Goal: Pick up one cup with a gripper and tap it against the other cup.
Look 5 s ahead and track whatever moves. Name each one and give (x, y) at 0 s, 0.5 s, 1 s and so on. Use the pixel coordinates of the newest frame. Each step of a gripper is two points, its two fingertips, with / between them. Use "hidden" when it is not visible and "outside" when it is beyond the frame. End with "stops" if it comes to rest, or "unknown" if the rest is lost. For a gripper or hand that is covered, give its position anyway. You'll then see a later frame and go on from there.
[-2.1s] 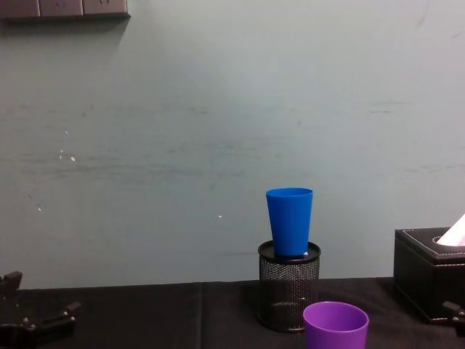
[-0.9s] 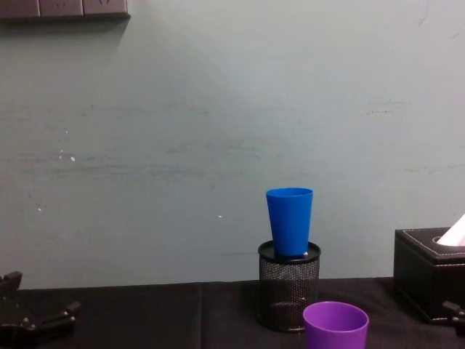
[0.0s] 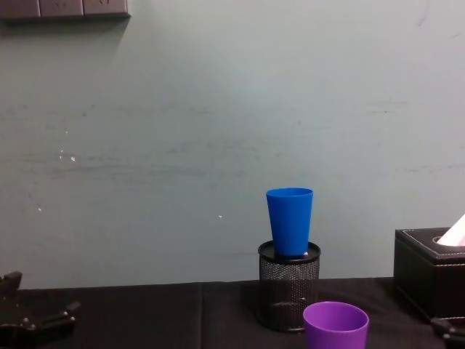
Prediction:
purple plastic cup: (336, 344) (336, 344) (336, 344) (336, 343) (336, 343) (336, 329) (344, 279) (347, 255) stops
robot's right gripper: (437, 325)/outside outside/(429, 318) outside/(371, 321) (301, 343)/(344, 314) (296, 342)/(337, 317) (302, 322)/(335, 303) (309, 260)/(343, 247) (311, 235)/(344, 225) stops

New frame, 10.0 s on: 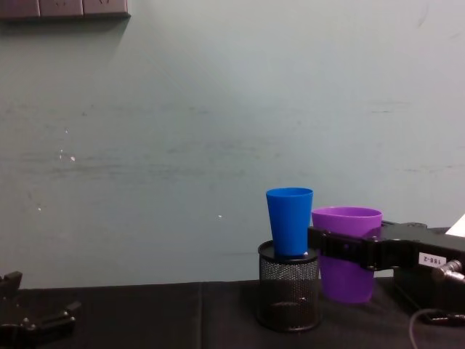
purple plastic cup: (347, 254) (347, 254) (345, 253) (333, 249) (306, 239) (300, 237) (302, 234) stops
robot's right gripper: (311, 236)/(345, 225) (311, 236)/(345, 225) (311, 236)/(345, 225) (298, 229)/(331, 220) (273, 224)/(305, 216) (272, 222)/(305, 217) (274, 217)/(307, 214) stops

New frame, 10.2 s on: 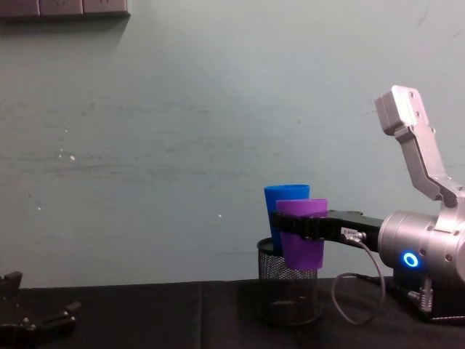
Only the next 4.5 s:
purple plastic cup: (302, 233) (302, 233) (302, 233) (307, 249) (317, 293) (323, 332) (321, 343) stops
robot's right gripper: (274, 218)/(306, 214) (274, 218)/(306, 214) (274, 218)/(306, 214) (274, 222)/(306, 218) (289, 290)/(323, 278) (290, 331)/(325, 313) (283, 325)/(328, 303) (303, 271)/(354, 254) (379, 256)/(436, 245) (388, 261)/(446, 245)

